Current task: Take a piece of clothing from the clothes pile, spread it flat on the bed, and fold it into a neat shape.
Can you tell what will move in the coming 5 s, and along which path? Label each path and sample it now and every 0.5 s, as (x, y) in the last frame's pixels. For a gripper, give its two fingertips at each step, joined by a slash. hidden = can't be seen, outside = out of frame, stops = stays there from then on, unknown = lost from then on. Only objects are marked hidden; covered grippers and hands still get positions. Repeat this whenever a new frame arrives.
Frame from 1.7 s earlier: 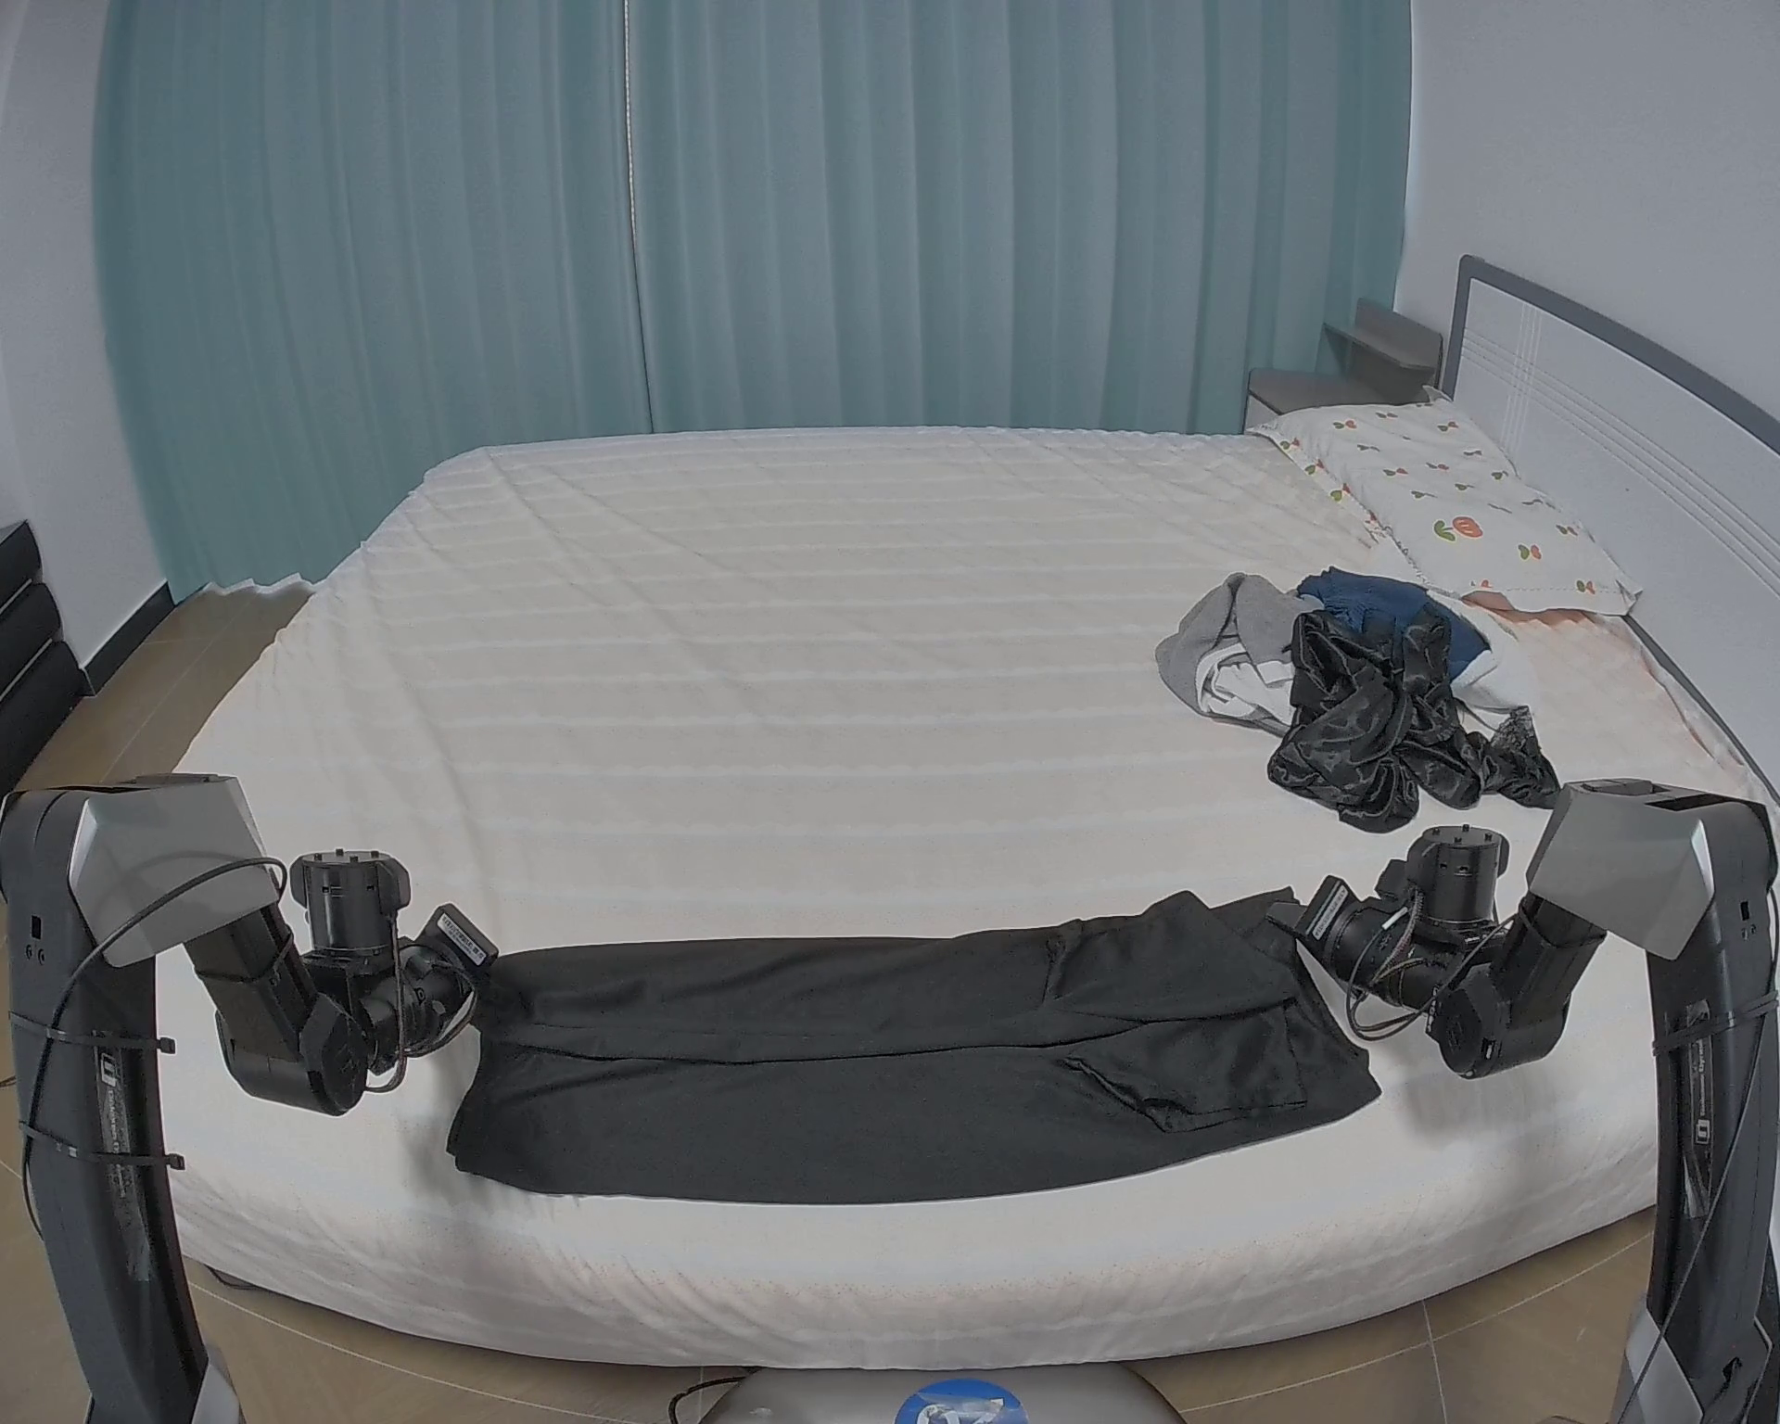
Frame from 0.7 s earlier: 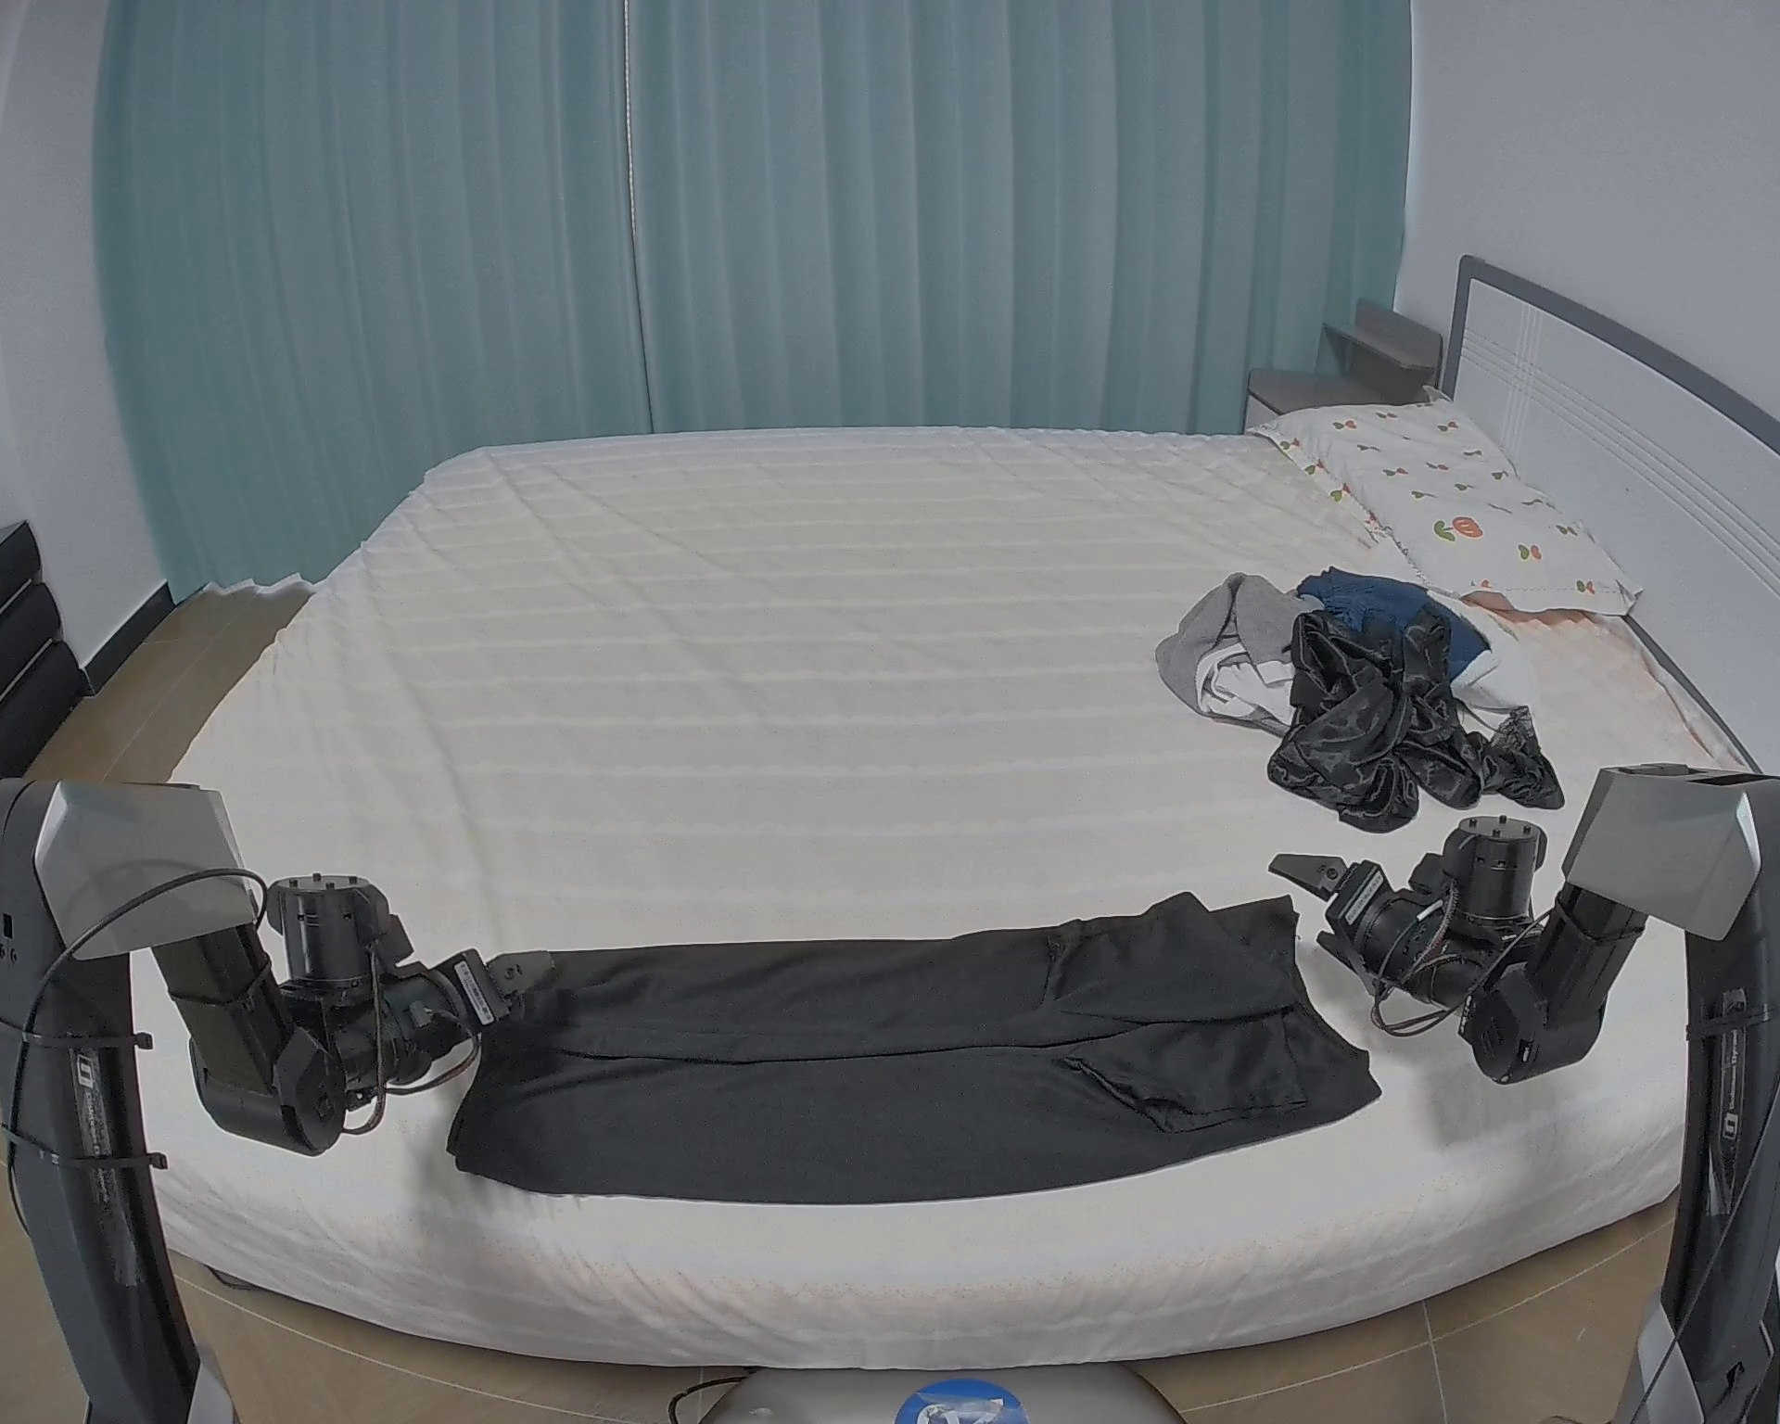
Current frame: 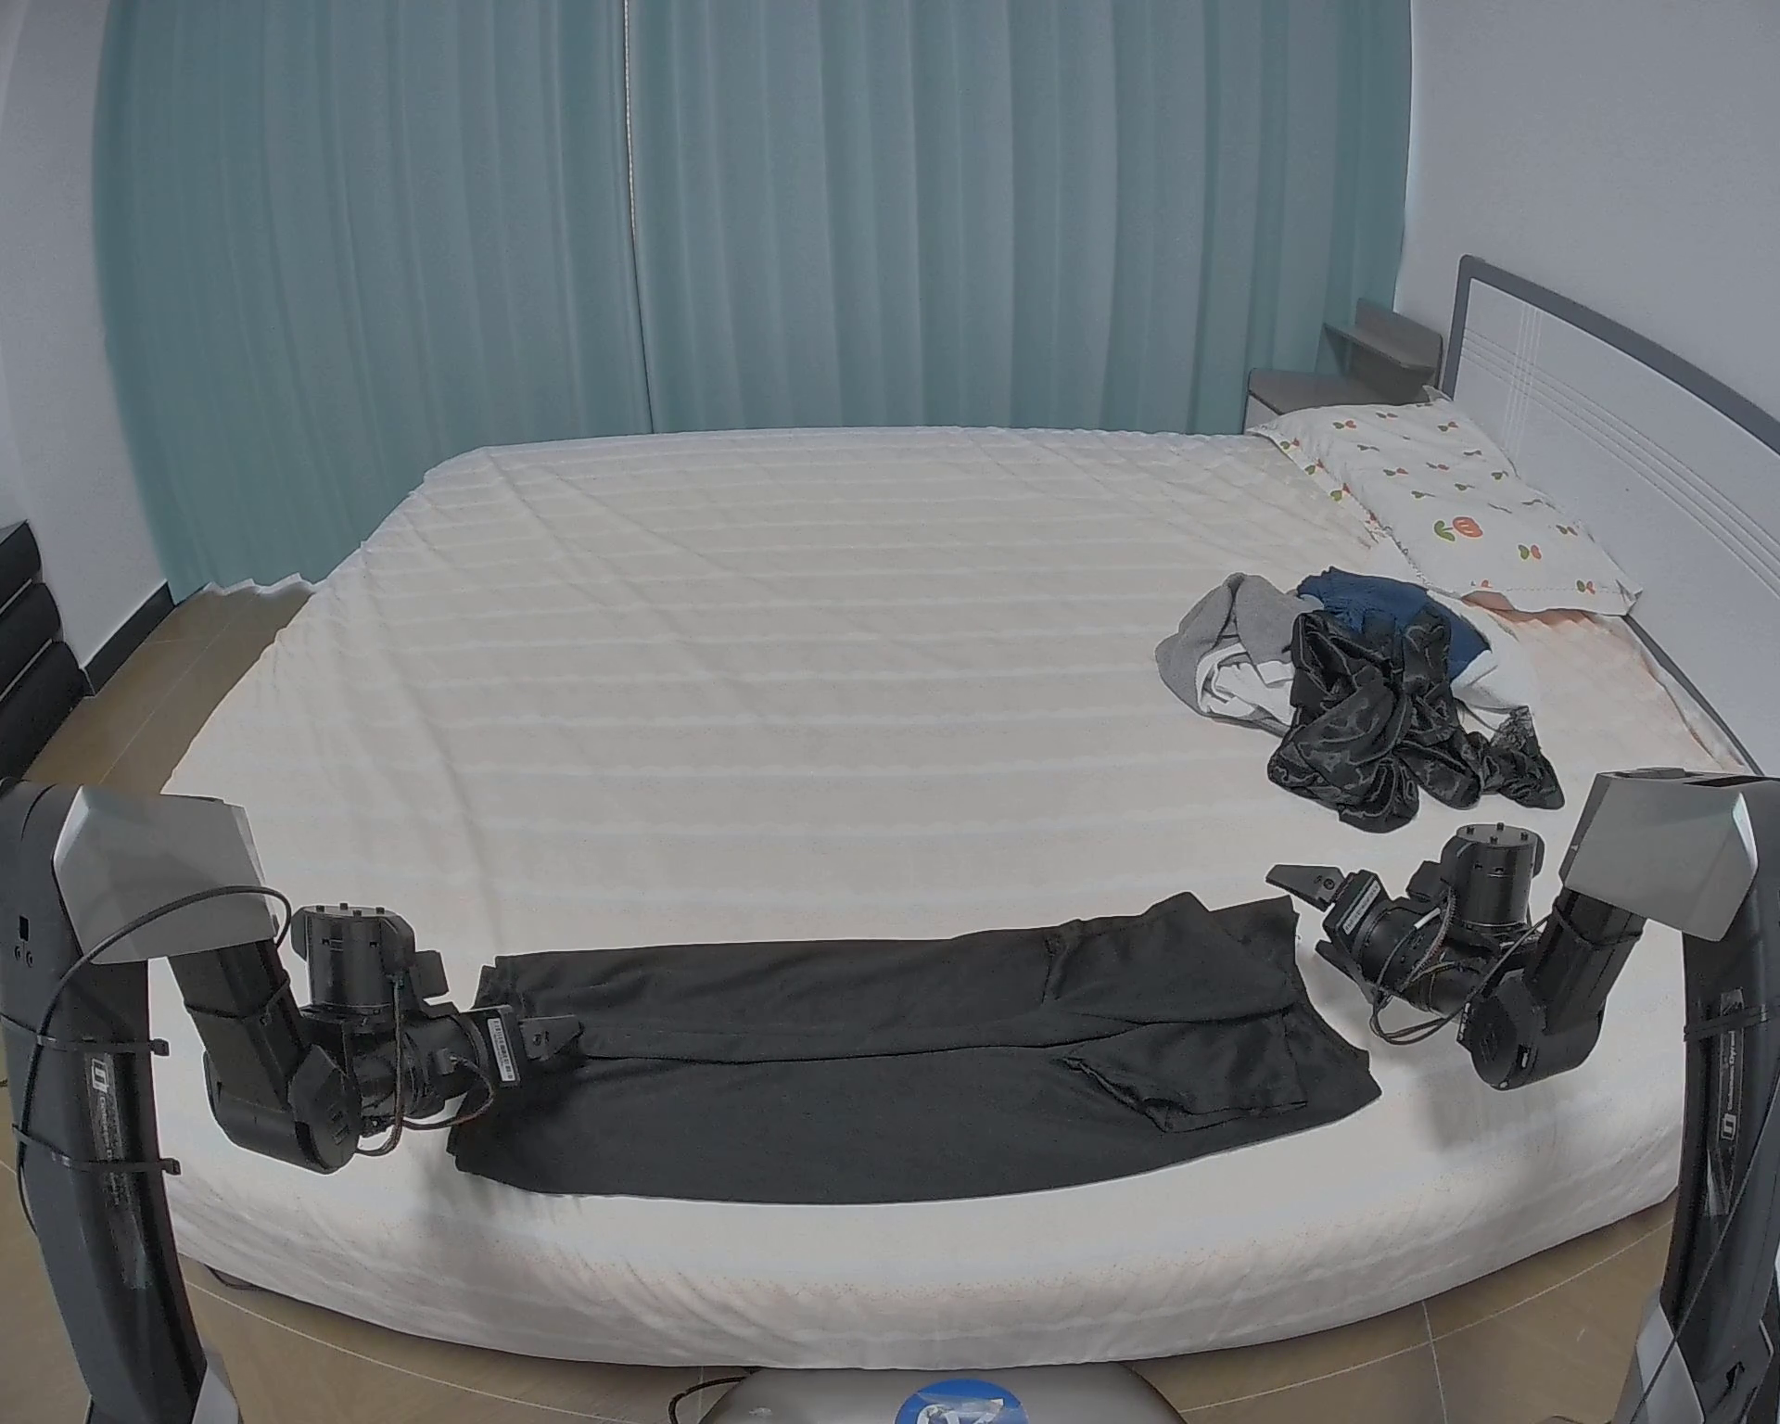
black trousers: (921, 1057) (916, 1045) (911, 1033) (907, 1021) (896, 1019) (866, 1017) (805, 1015) (745, 1013) (717, 1021) (715, 1026) (766, 1028)
robot's left gripper: (485, 1034)/(571, 1024) (509, 1028)/(516, 1027) (484, 997)/(491, 996) (489, 964)/(497, 962) (558, 942)/(567, 940) (657, 933)/(667, 929) (774, 910)/(784, 906) (821, 902)/(831, 898) (779, 920)/(875, 870) (675, 936)/(778, 848) (583, 926)/(645, 810)

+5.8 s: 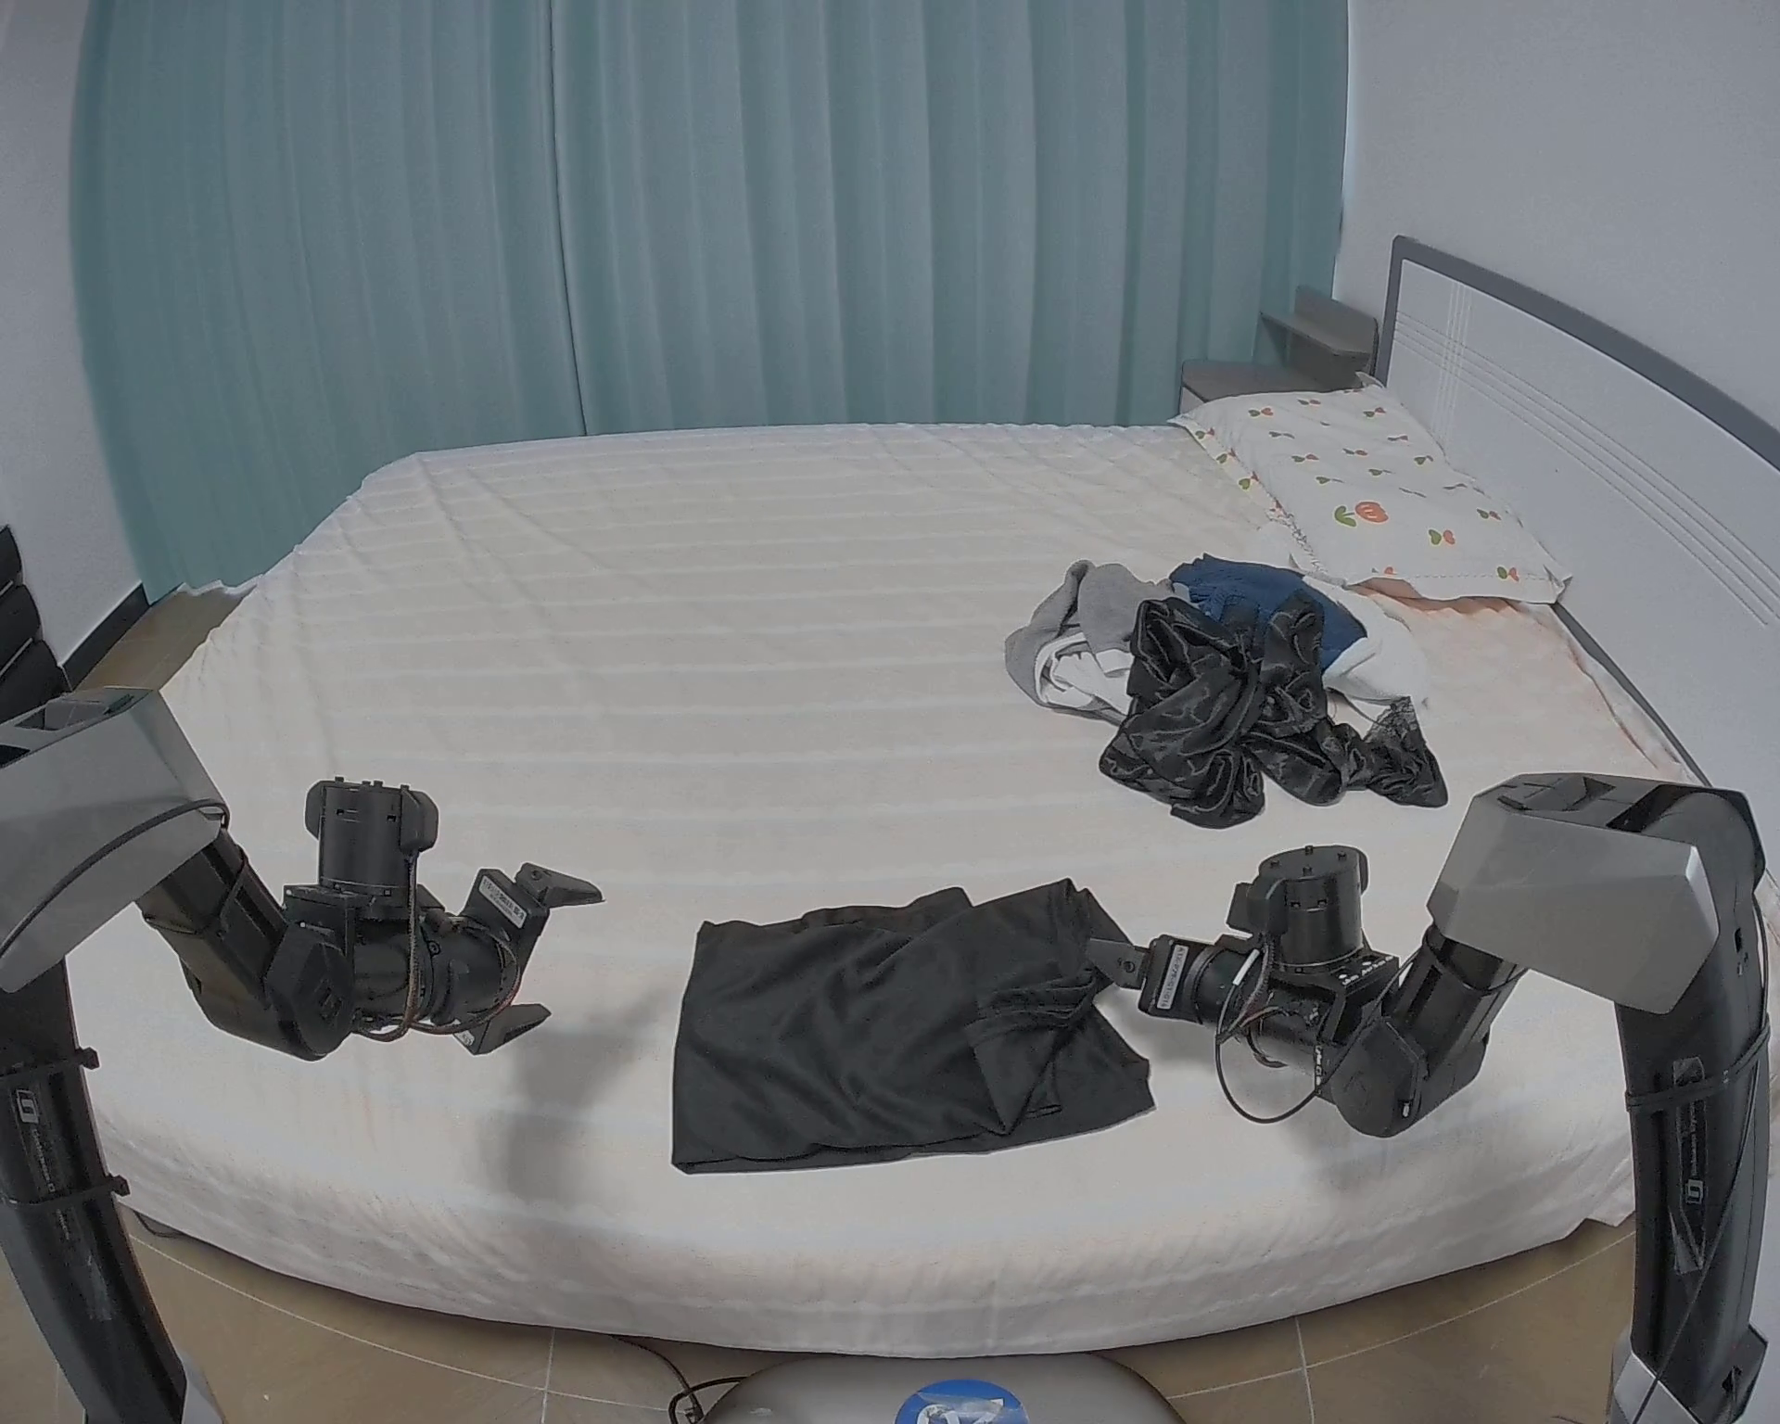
black trousers: (901, 1032) (967, 1042) (997, 1048) (998, 1048) (998, 1048) (998, 1048) (998, 1048) (998, 1048) (1005, 1086) (1007, 1110) (1009, 1109)
robot's left gripper: (547, 1010)/(596, 899) (549, 1031)/(606, 926) stops
robot's right gripper: (1095, 935)/(1197, 953) (1066, 939)/(1183, 938) (1114, 1004)/(1233, 984) (1191, 993)/(1302, 981) (1189, 1015)/(1296, 1000) (1132, 1007)/(1243, 993) (1182, 1074)/(1292, 1056) (1257, 1038)/(1362, 1023) (1184, 896)/(1270, 915) (1147, 933)/(1211, 955) (1195, 918)/(1199, 921)

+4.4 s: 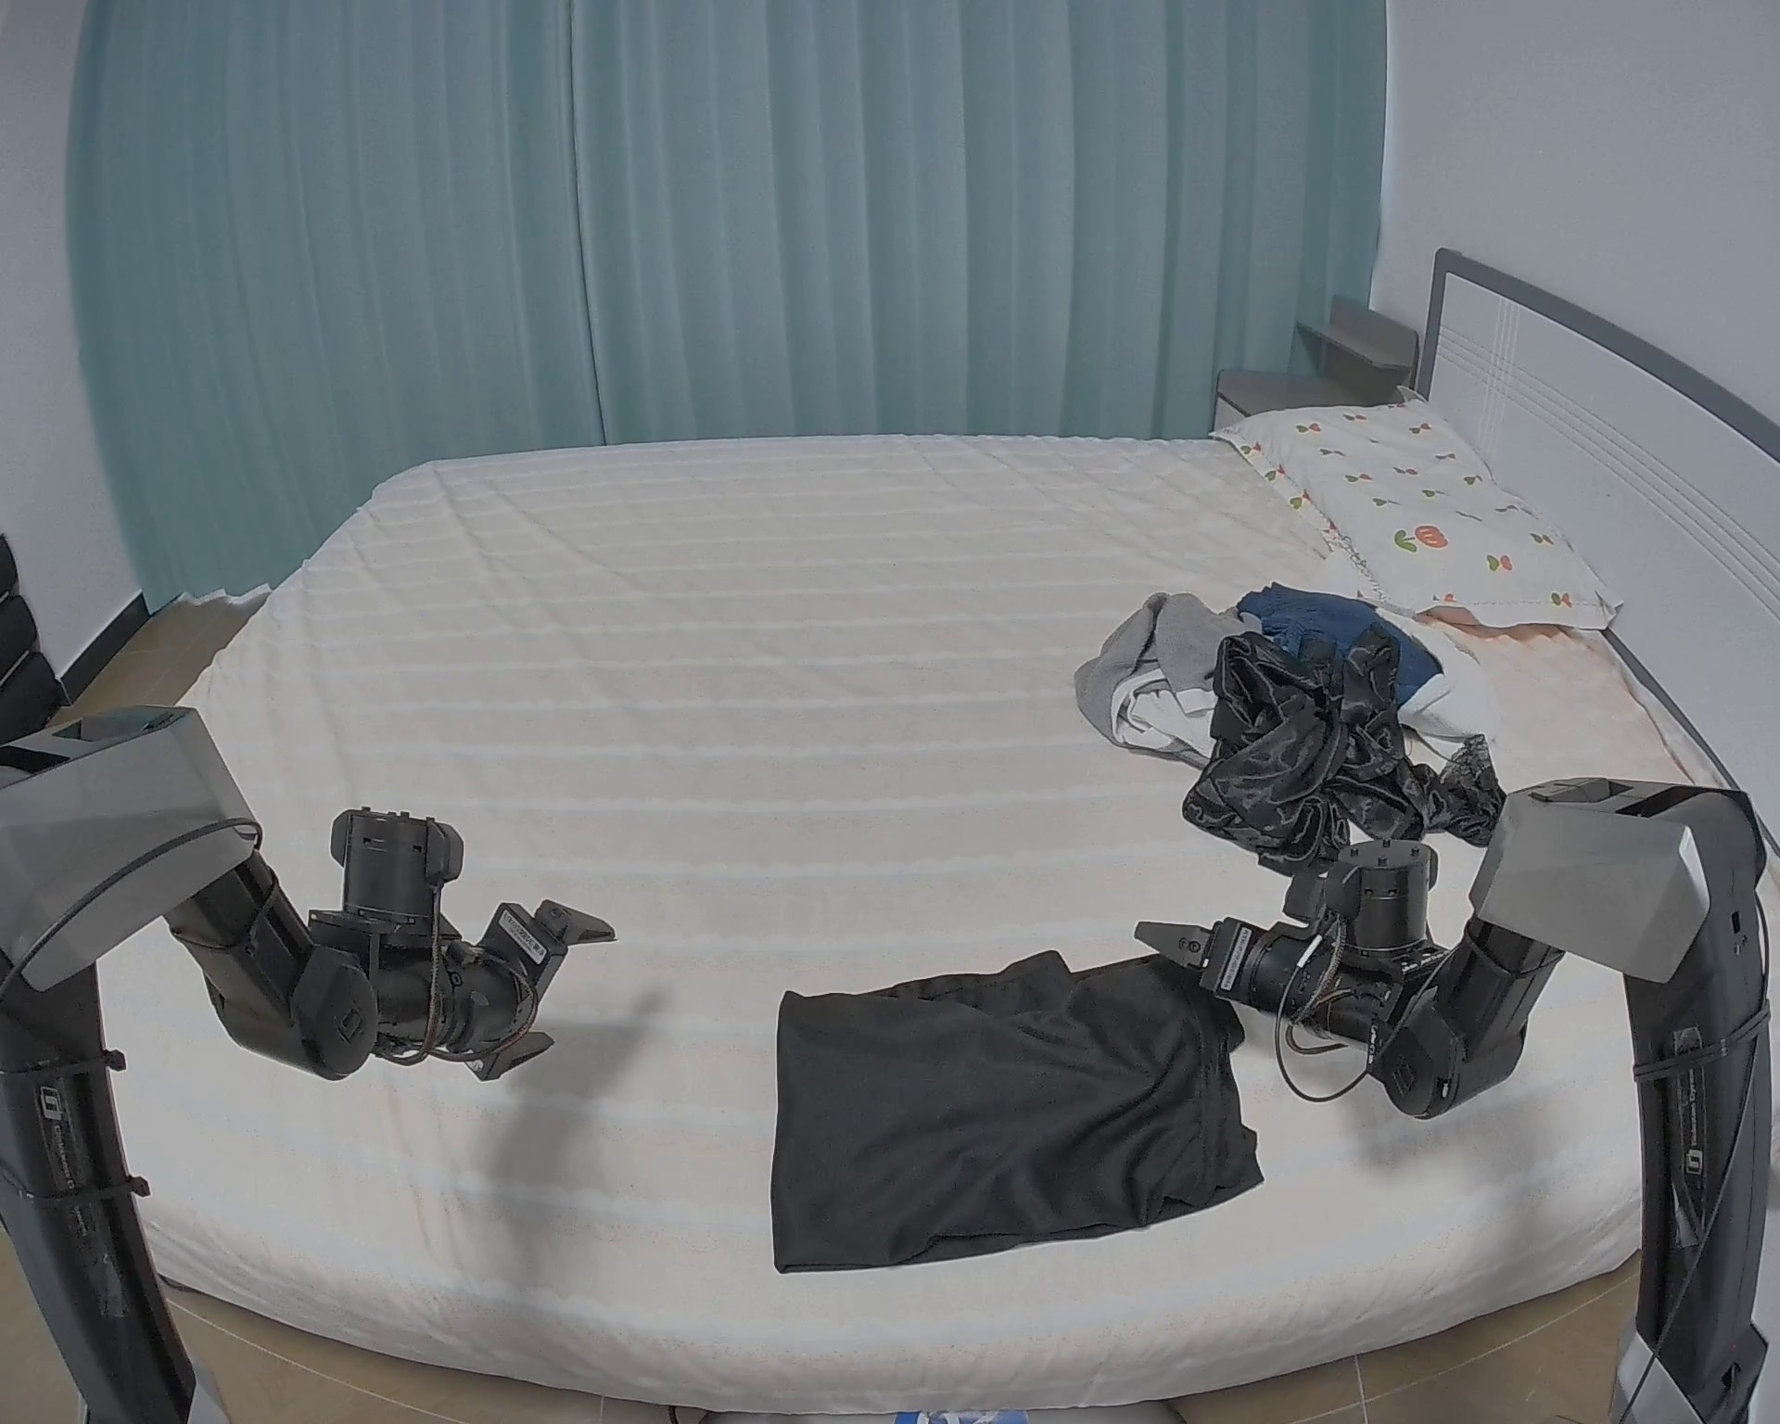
black trousers: (1007, 1110) (1007, 1110) (1018, 1104) (1018, 1104) (1015, 1074) (1012, 1021) stops
robot's right gripper: (1142, 924)/(1219, 950) (1191, 923)/(1195, 926) (1210, 911)/(1214, 913) (1187, 893)/(1244, 935) (1192, 955)/(1251, 995) (1161, 996)/(1227, 1023) (1179, 993)/(1244, 1020) (1167, 1027)/(1226, 1038) (1229, 1030)/(1233, 1030) (1257, 1039)/(1261, 1039) (1270, 1060)/(1274, 1059)

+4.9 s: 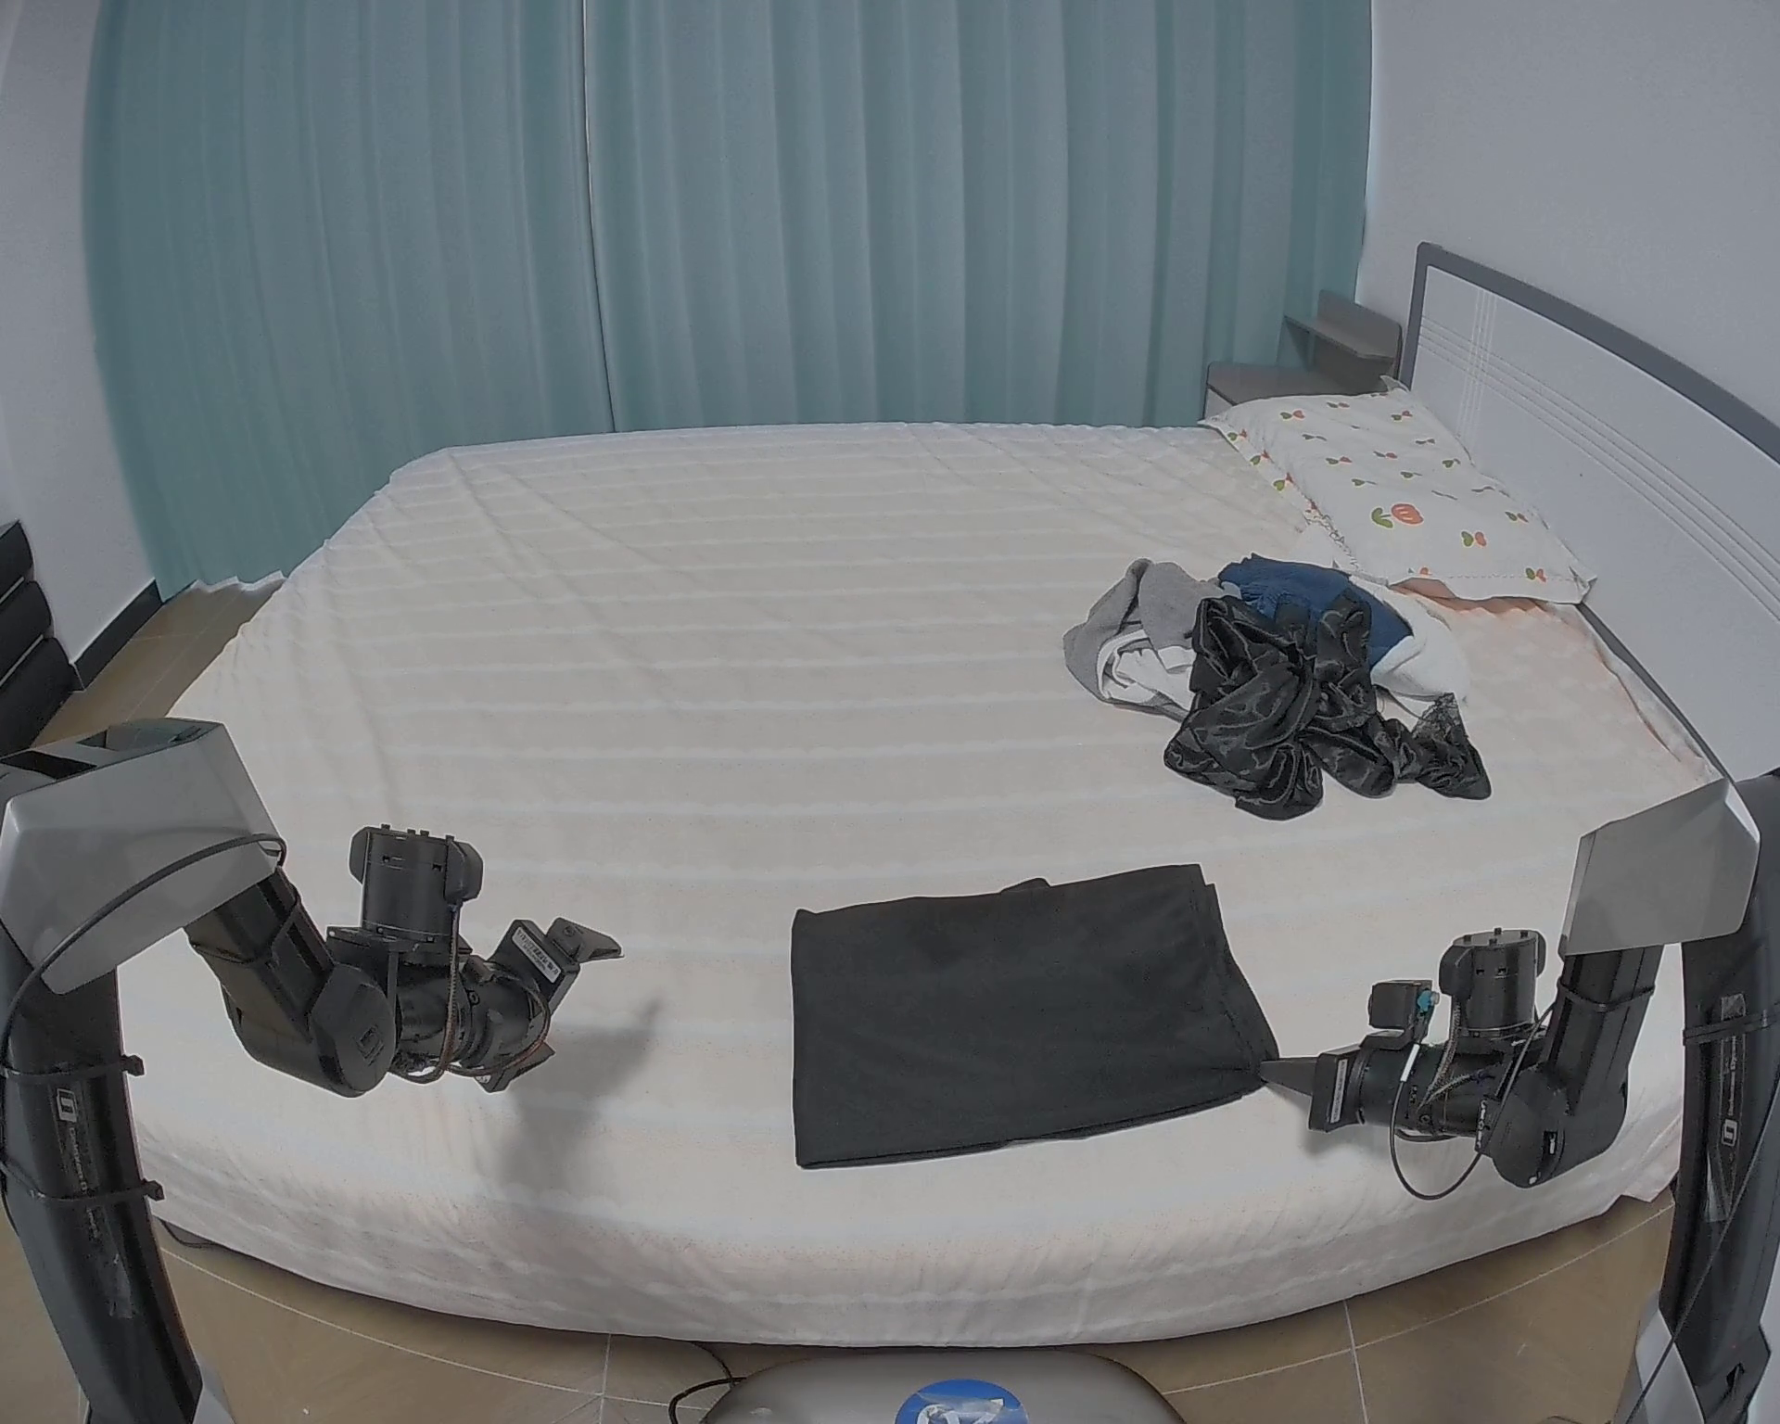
black trousers: (1023, 1018) (1025, 1028) (1029, 1052) (1032, 1078) (1032, 1076) (1032, 1076) (1032, 1076) (1032, 1077) (1034, 1079) (1043, 1078) (1052, 1076)
robot's right gripper: (1270, 1058)/(1274, 1057) (1240, 1046)/(1307, 1035) (1213, 904)/(1273, 932) (1182, 893)/(1226, 919) (1219, 890)/(1222, 892) (1206, 883)/(1257, 922) (1190, 982)/(1253, 992) (1136, 1019)/(1201, 1022) (1143, 1036)/(1152, 1036) (1175, 1020)/(1180, 1021) (1191, 1016)/(1196, 1018)

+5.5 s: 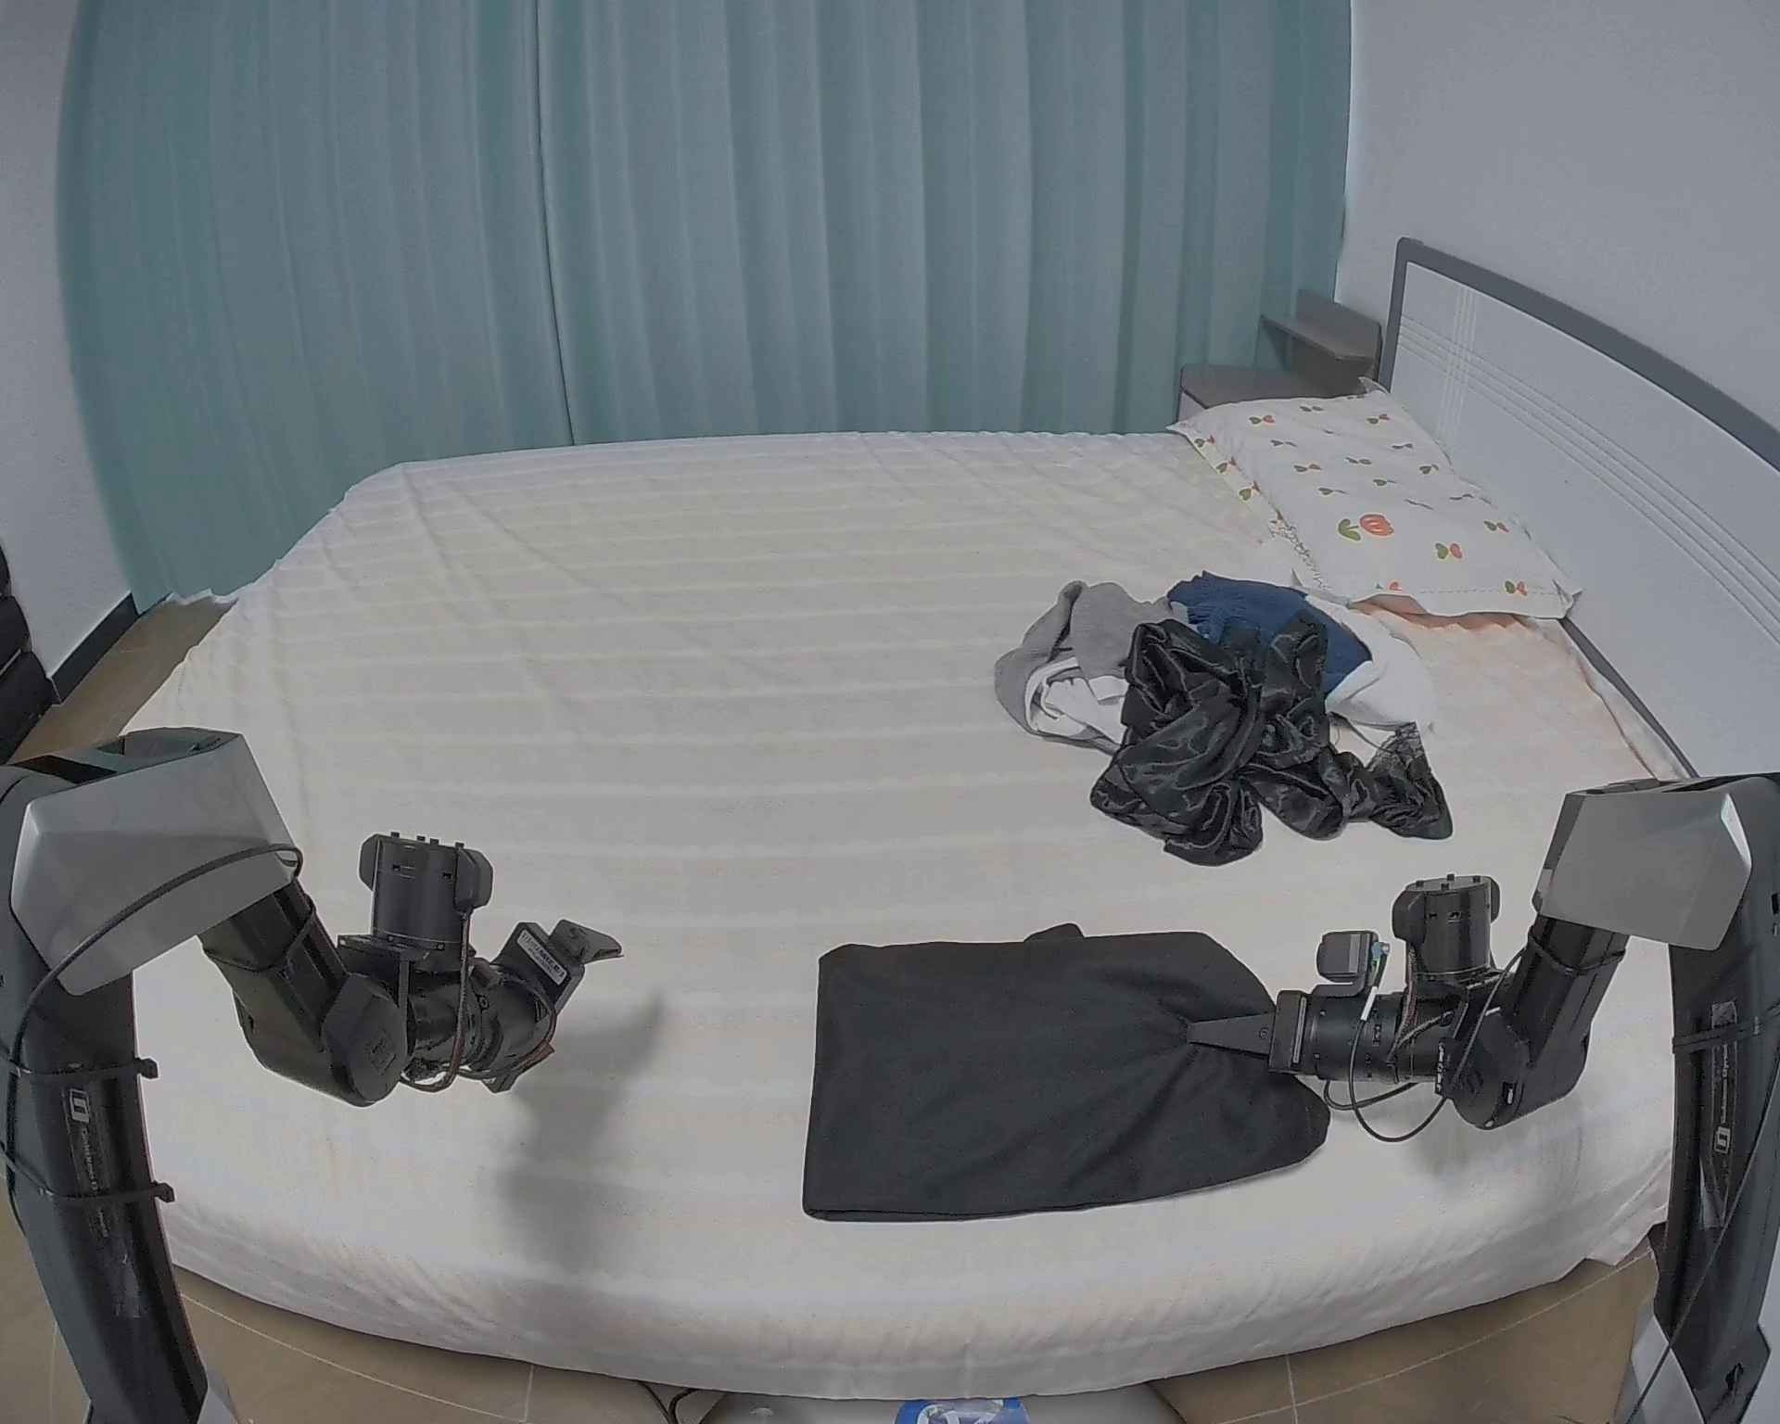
black trousers: (1054, 1074) (1054, 1070) (1056, 1069) (1061, 1070) (1057, 1052) (1059, 1047) (1060, 1046) (1066, 1043) (1073, 1036) (1069, 1013) (1067, 995)
robot's right gripper: (1200, 1019)/(1205, 1021) (1202, 1023)/(1208, 1024) (1204, 1020)/(1209, 1021) (1202, 1019)/(1207, 1020) (1187, 1000)/(1221, 1008) (1229, 954)/(1275, 992) (1211, 937)/(1267, 980) (1244, 941)/(1249, 945) (1238, 913)/(1272, 944) (1266, 941)/(1322, 977) (1268, 976)/(1312, 999)

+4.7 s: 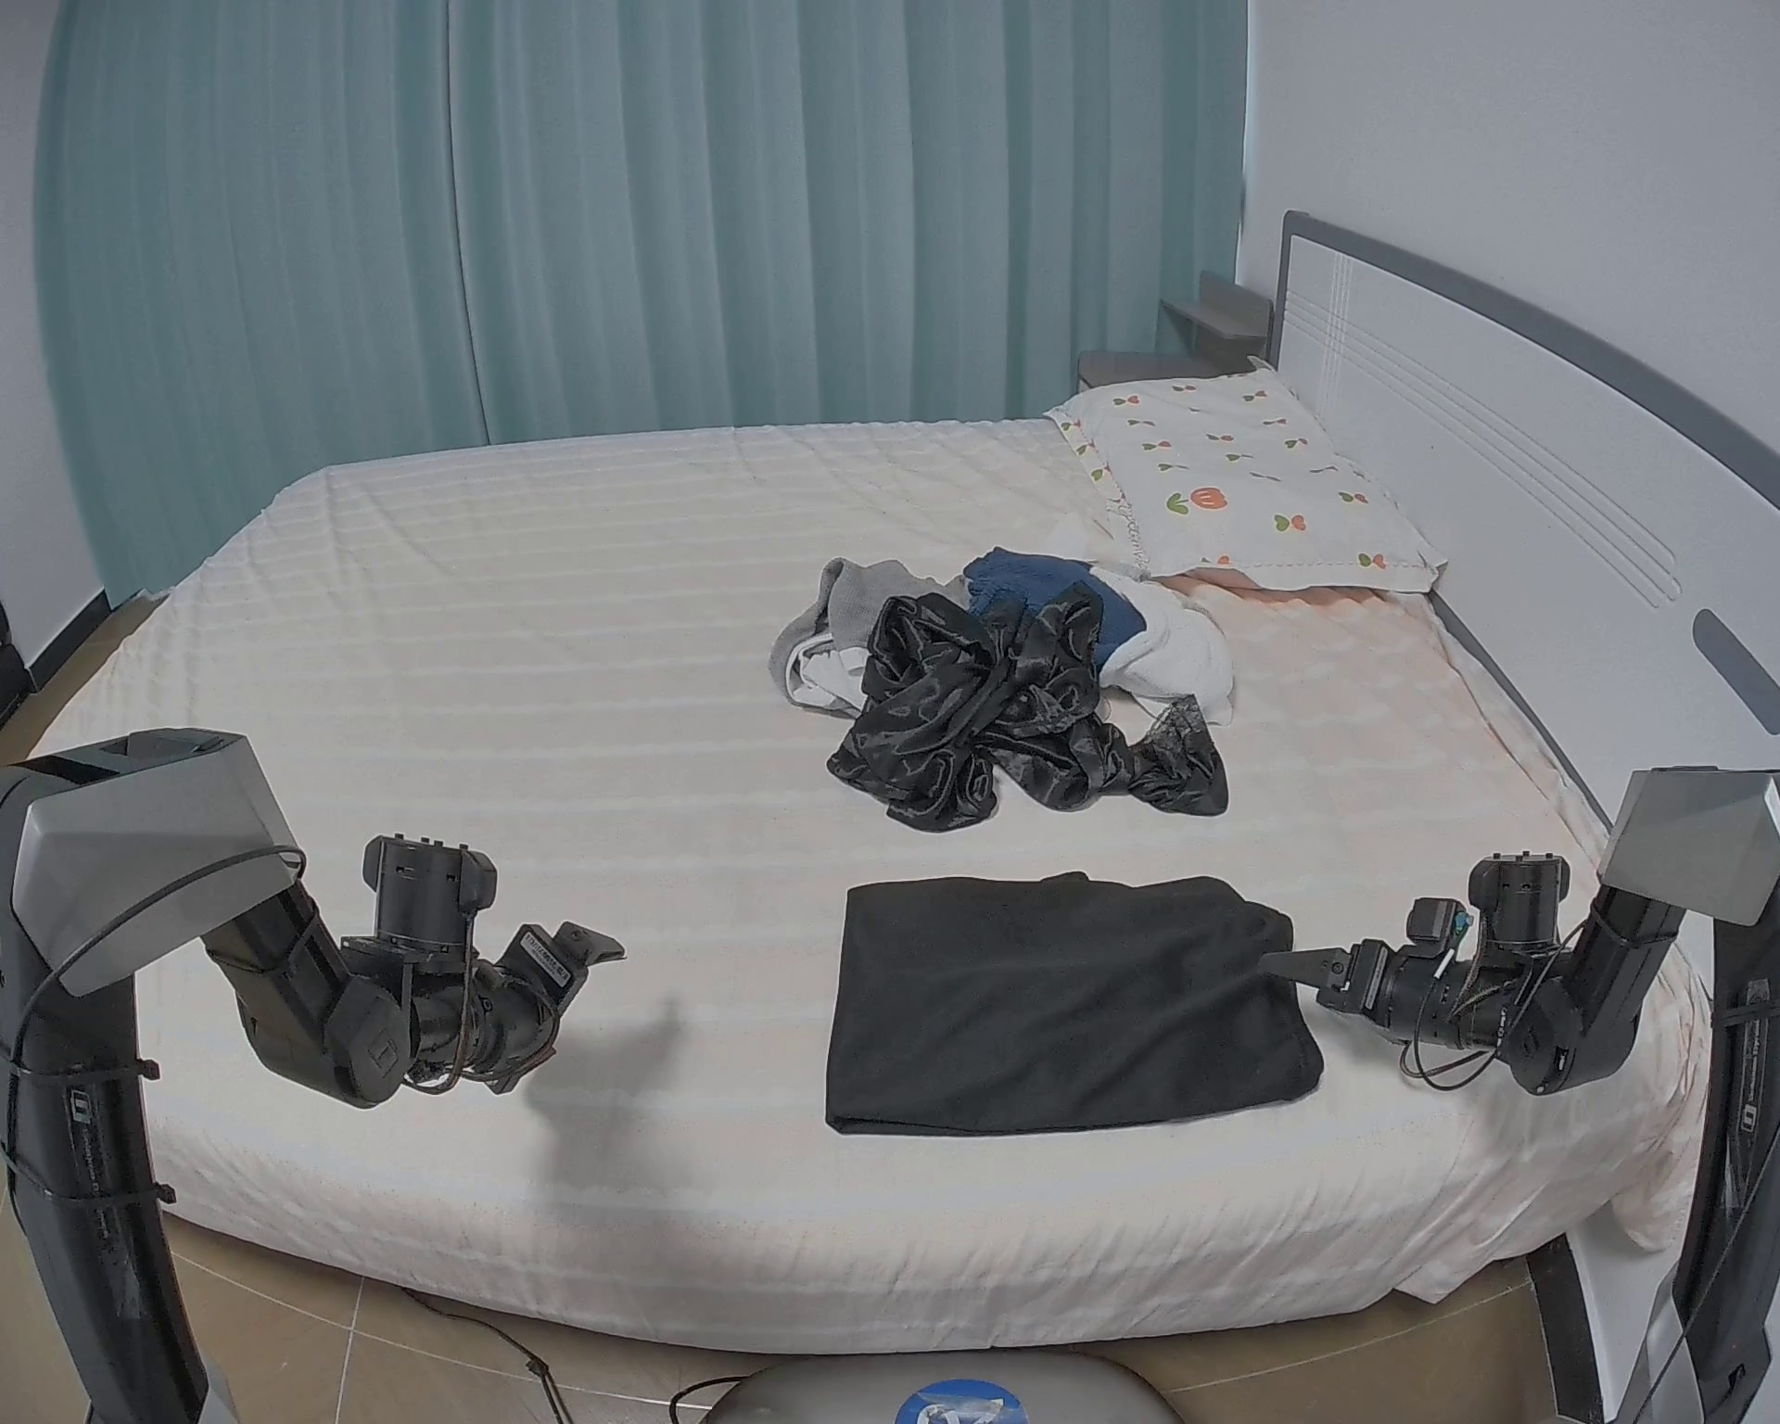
black trousers: (1068, 1004) (1066, 988) (1067, 982) (1070, 995) (1073, 1017) (1076, 1039) stops
robot's left gripper: (554, 1045)/(620, 951) (555, 1046)/(621, 951) (555, 1044)/(621, 949) (555, 1043)/(621, 948) (555, 1044)/(620, 949) (555, 1045)/(621, 950) (555, 1045)/(620, 950) (555, 1044)/(621, 950) (548, 1033)/(612, 936) (454, 885)/(531, 784) (180, 808)/(270, 723)
robot's right gripper: (1268, 955)/(1322, 989) (1285, 997)/(1292, 1000) (1305, 1012)/(1308, 1013) (1289, 969)/(1345, 991) (1256, 893)/(1303, 947) (1251, 909)/(1288, 948) (1275, 927)/(1278, 930) (1264, 886)/(1312, 937) (1302, 799)/(1359, 855) (1405, 746)/(1464, 809) (1550, 819)/(1612, 838)

